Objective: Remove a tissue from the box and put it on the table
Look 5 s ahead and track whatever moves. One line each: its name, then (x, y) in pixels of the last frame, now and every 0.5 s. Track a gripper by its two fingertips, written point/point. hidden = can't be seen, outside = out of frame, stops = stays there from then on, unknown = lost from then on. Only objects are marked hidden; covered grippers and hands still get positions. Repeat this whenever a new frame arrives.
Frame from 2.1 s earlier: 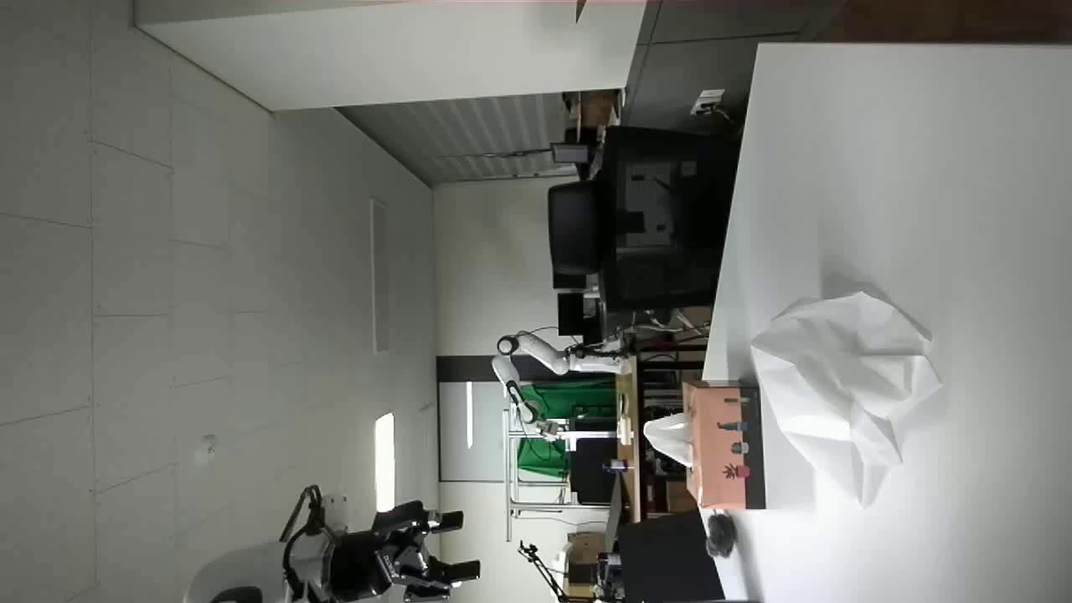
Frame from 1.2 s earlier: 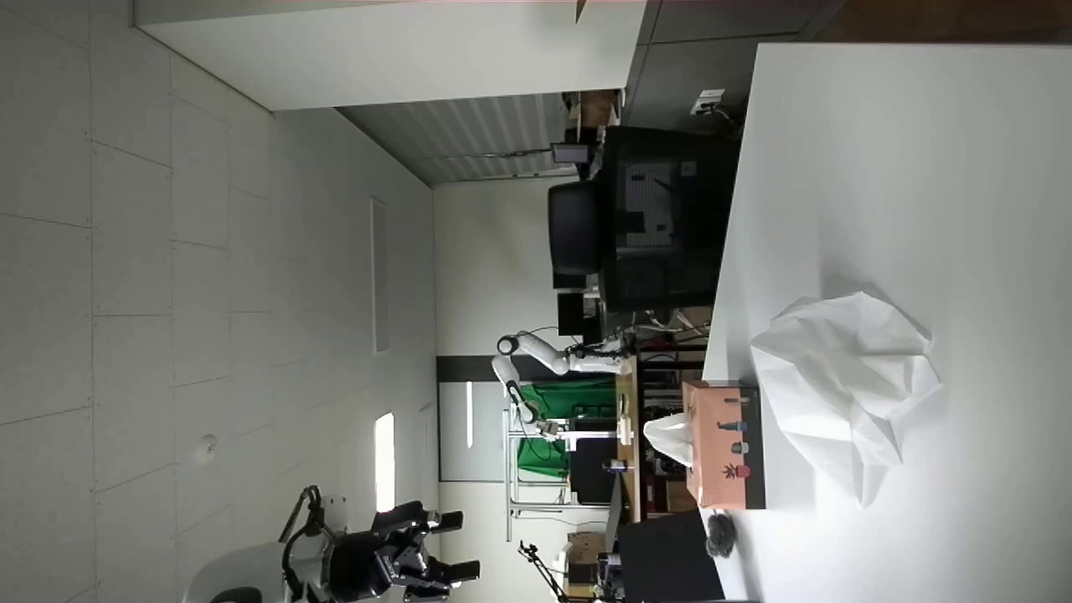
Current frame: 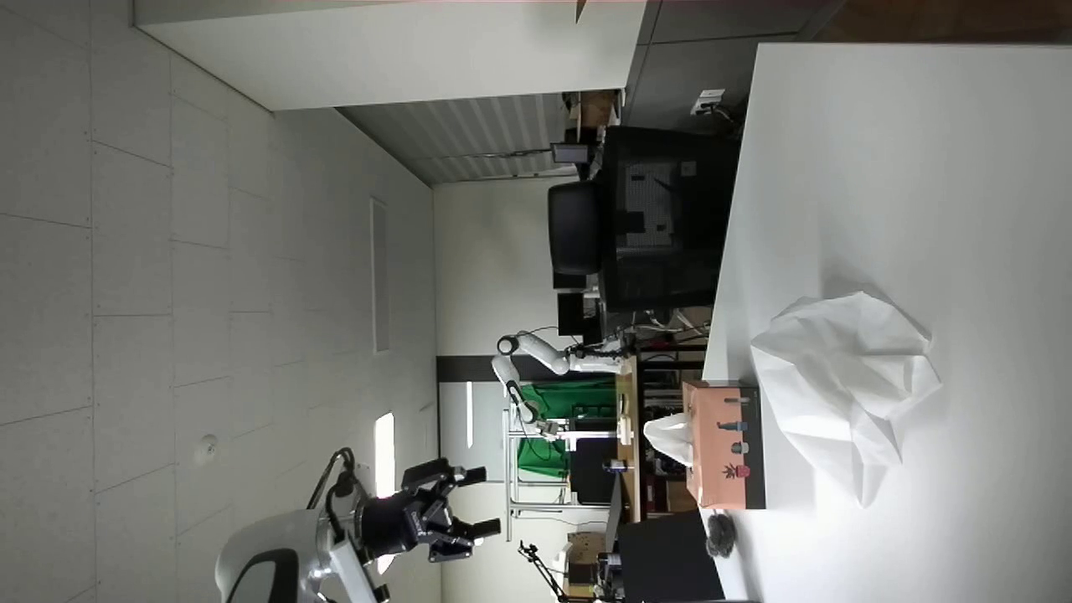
black robot gripper: (486, 476)/(499, 526) (541, 418)/(554, 466) (558, 407)/(566, 455) (565, 404)/(569, 452) (565, 404)/(569, 452) (583, 395)/(587, 442) (615, 380)/(616, 424) (637, 405)/(635, 433) (652, 422)/(647, 434) (662, 435)/(659, 442) (668, 430)/(668, 434)

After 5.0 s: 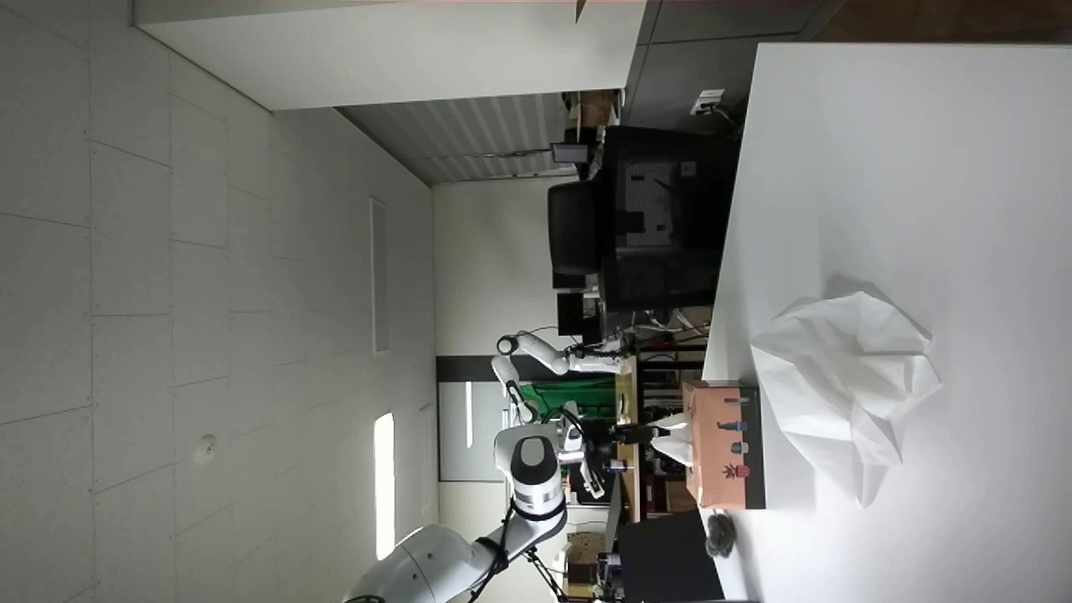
white tissue: (673, 439) (666, 439) (650, 435) (618, 391) (629, 365) (663, 354) (667, 400) (690, 443) (737, 422) (785, 362) (800, 348)
black robot gripper: (668, 430)/(668, 434) (646, 425)/(646, 429) (610, 411)/(610, 415) (570, 375)/(570, 380) (570, 349)/(570, 354) (588, 330)/(588, 335) (600, 358)/(596, 363) (625, 385)/(618, 390) (675, 360)/(668, 365) (742, 319)/(738, 326) (756, 308)/(751, 316)

